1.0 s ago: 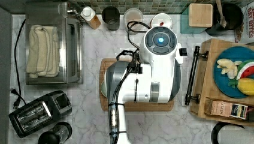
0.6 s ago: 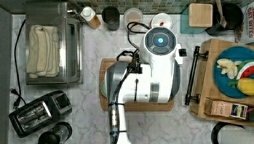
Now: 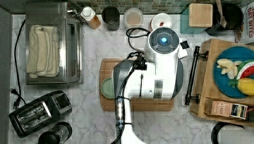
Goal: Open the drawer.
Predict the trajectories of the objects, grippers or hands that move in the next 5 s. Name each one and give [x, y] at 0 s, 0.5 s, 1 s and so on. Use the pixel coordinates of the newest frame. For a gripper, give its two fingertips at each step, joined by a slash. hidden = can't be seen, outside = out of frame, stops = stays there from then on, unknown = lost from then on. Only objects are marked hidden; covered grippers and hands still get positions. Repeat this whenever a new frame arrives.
wooden drawer with black handle: [225, 81] [225, 81] [225, 81] [225, 81] [225, 81] [225, 81] [225, 81] [225, 81] [225, 81] [224, 81] [215, 79]
gripper: [164, 70]/[146, 61] [179, 60]/[160, 55] [195, 69]/[178, 63] [203, 74]/[186, 68] [201, 71]/[183, 67] [196, 68]/[178, 66] [199, 71]/[182, 67] [197, 76]/[181, 70] [194, 78]/[179, 72] [193, 79]/[178, 74] [186, 76]/[171, 70]

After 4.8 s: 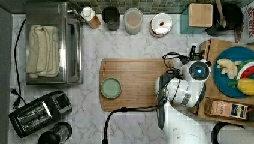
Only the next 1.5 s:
wooden drawer with black handle: [221, 80] [206, 77] [190, 74] [184, 73]
gripper: [190, 77]/[175, 72] [176, 74]/[161, 68] [157, 69]/[142, 64] [153, 68]/[139, 64]

